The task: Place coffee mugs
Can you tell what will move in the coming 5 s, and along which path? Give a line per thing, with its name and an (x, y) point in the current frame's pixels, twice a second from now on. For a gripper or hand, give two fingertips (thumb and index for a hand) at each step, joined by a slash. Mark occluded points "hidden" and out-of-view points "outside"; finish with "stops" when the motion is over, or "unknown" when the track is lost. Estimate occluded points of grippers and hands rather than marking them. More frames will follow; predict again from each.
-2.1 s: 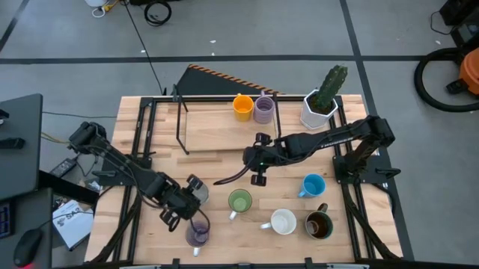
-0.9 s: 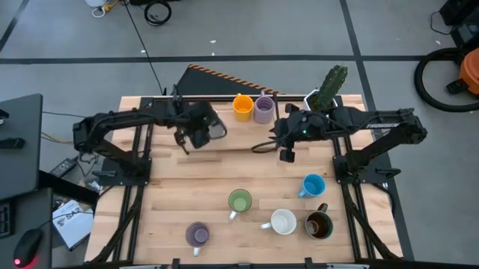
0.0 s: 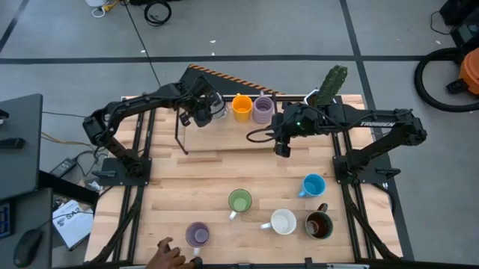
white patterned mug: (218, 108) (217, 111) (218, 116) (219, 120) (219, 123) (219, 123) (219, 123) (219, 121) (218, 116) (218, 111) (218, 110)
human hand: (168, 250)/(172, 239) (166, 253)/(170, 244) (165, 257)/(170, 249) (163, 261)/(171, 254) (161, 265)/(171, 258) outside outside outside outside outside outside
robot's left gripper: (211, 114)/(210, 115) (210, 118)/(209, 119) (213, 127)/(212, 128) (214, 127)/(211, 128) (214, 126)/(211, 128) (216, 122)/(211, 128) (224, 120)/(224, 129) (220, 121)/(221, 129) (219, 120)/(219, 126) (219, 111)/(218, 117) (222, 111)/(221, 116)

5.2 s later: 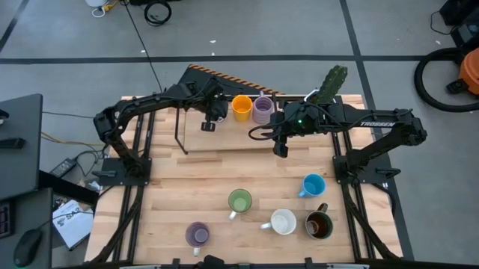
robot's left gripper: (222, 111)/(222, 116) (227, 110)/(226, 115) (221, 109)/(222, 114) (221, 112)/(221, 117) (225, 116)/(225, 118) (226, 114)/(225, 117) (227, 111)/(226, 118) (226, 109)/(226, 118) (227, 104)/(226, 115) (225, 141)/(222, 151) (213, 194)/(209, 205)
robot's right gripper: (261, 134)/(262, 129) (261, 134)/(262, 129) (261, 134)/(262, 128) (260, 134)/(261, 128) (260, 134)/(261, 128) (260, 134)/(261, 128) (260, 134)/(261, 128) (260, 134)/(261, 128) (260, 135)/(261, 129) (264, 147)/(265, 141) (262, 162)/(262, 156)

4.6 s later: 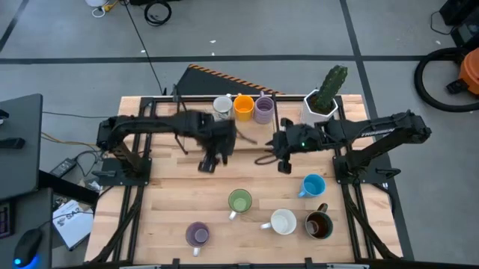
green mug with white handle: (239, 203) (239, 203) (239, 203) (240, 201) (241, 198) (241, 195) (239, 192) (239, 190) (239, 188) hidden hidden
robot's left gripper: (223, 153)/(220, 163) (212, 198)/(209, 210) (222, 190)/(225, 202) (236, 215)/(234, 226) (235, 213)/(234, 225) (236, 216)/(234, 227) (226, 201)/(226, 212) (222, 186)/(223, 196) (224, 185)/(227, 195) (245, 189)/(249, 199) (245, 190)/(250, 200)
robot's right gripper: (265, 151)/(265, 145) (262, 164)/(262, 158) (263, 168)/(263, 162) (268, 161)/(268, 155) (268, 162)/(268, 156) (268, 164)/(267, 158) (268, 165)/(267, 159) (268, 166)/(267, 160) (269, 164)/(268, 159) (278, 151)/(278, 145) (278, 152)/(278, 146)

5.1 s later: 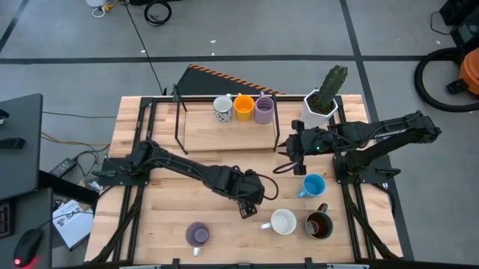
green mug with white handle: hidden hidden (231, 183) (219, 167) (208, 143) (203, 117) (201, 109) stops
robot's left gripper: (245, 189)/(250, 199) (245, 189)/(248, 197) (232, 196)/(232, 197) (216, 185)/(215, 186) (203, 154)/(203, 155) (201, 133)/(201, 134) (201, 121)/(201, 122) (201, 119)/(201, 120) (201, 117)/(201, 119) (204, 116)/(204, 122) (207, 115)/(206, 120)

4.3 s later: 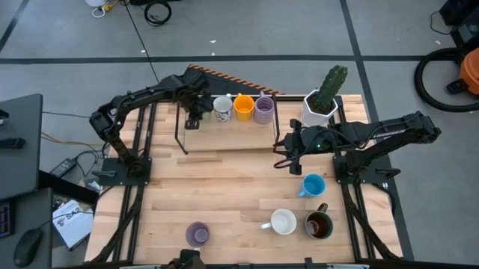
purple mug with white handle: (198, 236) (198, 236) (198, 236) (198, 236) (198, 236) (198, 236) (198, 236) (197, 236) (196, 234) (195, 232) (200, 191)
robot's left gripper: (203, 115)/(203, 120) (207, 115)/(206, 121) (209, 116)/(207, 121) (208, 114)/(207, 120) (204, 109)/(204, 115) (209, 163)/(208, 169) (203, 198)/(203, 205) (198, 215)/(199, 223) (194, 224)/(195, 231) (196, 223)/(196, 224) (199, 181)/(200, 182)

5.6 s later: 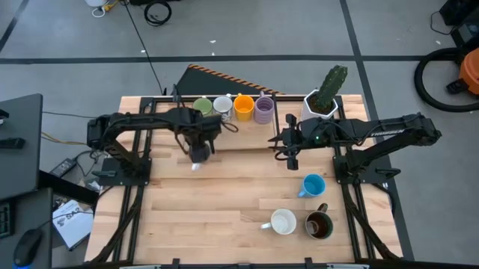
purple mug with white handle: (199, 154) (195, 138) (195, 134) stops
robot's left gripper: (200, 145)/(200, 146) (194, 130)/(195, 131) (193, 126)/(194, 127) (194, 126)/(195, 127) (193, 124)/(195, 128) (190, 121)/(194, 127) (198, 116)/(201, 123) (218, 139)/(219, 147) (223, 152)/(223, 160) (223, 151)/(222, 160) (216, 150)/(216, 158)
robot's right gripper: (268, 148)/(268, 142) (268, 147)/(268, 141) (268, 147)/(268, 141) (268, 147)/(268, 141) (268, 147)/(268, 141) (268, 147)/(268, 141) (268, 147)/(268, 141) (270, 163)/(270, 157) (283, 177)/(284, 172) (302, 186)/(304, 182) (304, 191)/(307, 187)

